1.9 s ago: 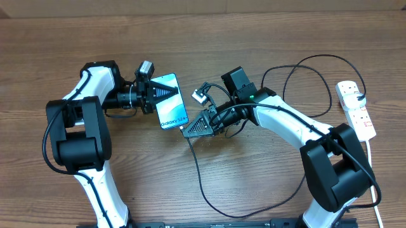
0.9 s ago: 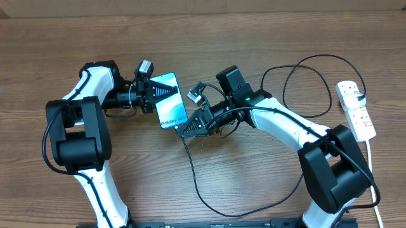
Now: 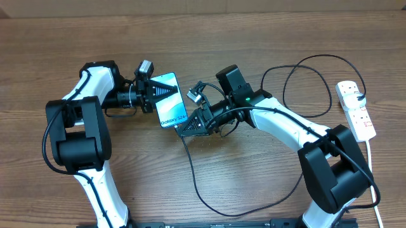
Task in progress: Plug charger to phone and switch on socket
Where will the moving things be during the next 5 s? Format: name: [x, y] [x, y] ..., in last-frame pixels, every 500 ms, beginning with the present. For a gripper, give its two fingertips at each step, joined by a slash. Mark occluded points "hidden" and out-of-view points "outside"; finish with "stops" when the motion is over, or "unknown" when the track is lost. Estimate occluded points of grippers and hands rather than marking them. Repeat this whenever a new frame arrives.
Galaxy smartphone: [169, 100] [169, 100] [169, 100] [168, 100] [167, 99] [165, 97] [163, 96] [162, 98] [160, 97] [159, 94] [157, 92]
robot's right gripper: [180, 134]/[180, 134] [180, 134]/[180, 134] [180, 133]/[180, 133] [179, 132]/[179, 132] [179, 131]/[179, 131] [177, 126]/[177, 126] [173, 126]/[173, 126] [171, 128]/[171, 128] [167, 126]/[167, 126] [163, 123]/[163, 123] [165, 109]/[168, 111]

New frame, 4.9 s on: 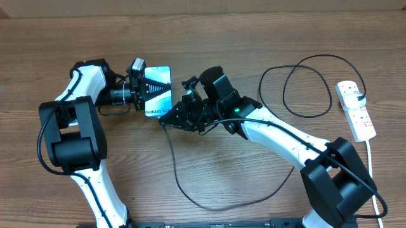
Galaxy smartphone: [158, 92] [153, 93] [144, 94] [130, 95] [121, 96] stops
black charger cable: [277, 126] [277, 127] [277, 128] [278, 128] [281, 128] [286, 128] [291, 129] stops
robot's left gripper: [170, 88]/[170, 88] [177, 94]/[177, 94] [142, 89]/[142, 89] [132, 91]/[132, 91] stops
robot's right gripper: [163, 118]/[165, 119] [177, 113]/[182, 116] [181, 132]/[195, 132] [164, 140]/[178, 132] [167, 132]/[174, 128] [199, 126]/[199, 126] [246, 117]/[252, 116] [245, 120]/[253, 120] [245, 120]/[253, 121] stops

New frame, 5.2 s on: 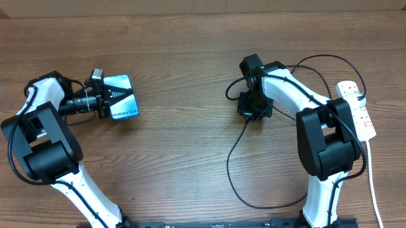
Galaxy smartphone: [121, 97] [129, 95] [136, 92] [155, 93] [154, 93] [154, 93] [152, 91] [151, 88] [148, 86] [145, 85] [142, 85]
black charger cable: [293, 128] [292, 127] [291, 126] [285, 126] [277, 127] [273, 126] [275, 128] [276, 128] [274, 126] stops
robot's left gripper: [132, 93]/[132, 93] [132, 94]/[132, 94] [134, 85]/[134, 85] [166, 88]/[166, 88] [165, 88]/[165, 88] [165, 88]/[165, 88] [164, 87]/[164, 87] [162, 82]/[162, 82] [161, 82]/[161, 82] [157, 79]/[157, 79] [153, 79]/[153, 79]
robot's right gripper: [248, 118]/[251, 118] [247, 117]/[247, 117] [216, 115]/[216, 115] [183, 127]/[183, 127] [155, 137]/[155, 137] [157, 128]/[157, 128] [165, 136]/[165, 136] [164, 136]/[164, 136] [158, 130]/[158, 130] [154, 125]/[154, 125] [149, 127]/[149, 127]

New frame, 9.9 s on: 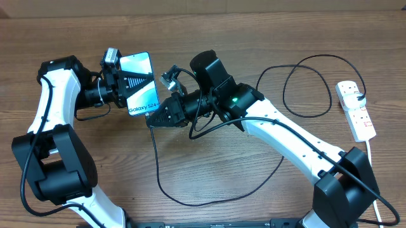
robot's right gripper: [151, 122]/[151, 122] [149, 118]/[149, 118] [145, 122]/[145, 122] [144, 129]/[144, 129] [145, 125]/[145, 125] [145, 123]/[145, 123] [144, 120]/[144, 120] [146, 124]/[146, 124] stops

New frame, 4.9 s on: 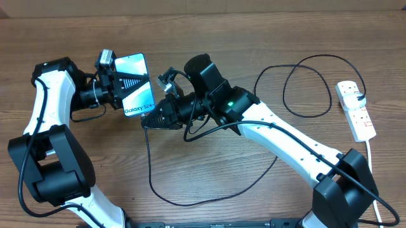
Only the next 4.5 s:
black charger cable: [268, 124] [267, 124] [267, 124] [266, 124] [266, 124] [266, 124] [267, 124] [268, 125] [274, 128] [286, 131]
robot's right gripper: [146, 124]/[146, 124] [145, 123]/[145, 123] [143, 122]/[143, 122] [142, 122]/[142, 122] [143, 123]/[143, 123] [145, 122]/[145, 122] [146, 123]/[146, 123] [147, 125]/[147, 125] [171, 134]/[171, 134] [237, 127]/[237, 127]

